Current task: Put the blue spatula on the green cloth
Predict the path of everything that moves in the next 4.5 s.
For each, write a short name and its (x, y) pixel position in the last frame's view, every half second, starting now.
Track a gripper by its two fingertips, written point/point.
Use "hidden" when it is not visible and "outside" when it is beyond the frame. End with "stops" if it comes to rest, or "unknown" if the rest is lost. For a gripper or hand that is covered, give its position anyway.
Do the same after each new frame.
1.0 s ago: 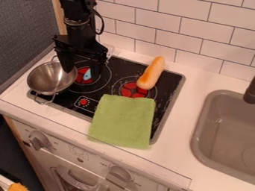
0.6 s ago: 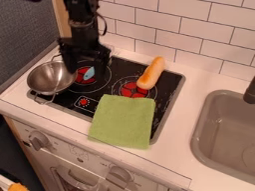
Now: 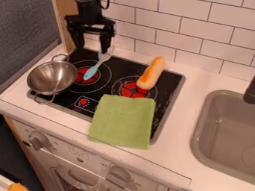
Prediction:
blue-handled spatula: (99, 63) (99, 63) (97, 63) (101, 57) (105, 50) (107, 58) (108, 75) (111, 99) (114, 110) (117, 114)
black robot gripper: (80, 48)/(104, 53) (80, 60)/(104, 65) (81, 63)/(101, 67) (89, 58)/(104, 61) (98, 54)/(107, 55) (102, 61)/(109, 62) (104, 75)/(110, 77) (106, 100)/(113, 103) (102, 106)/(115, 111) (90, 96)/(117, 105)

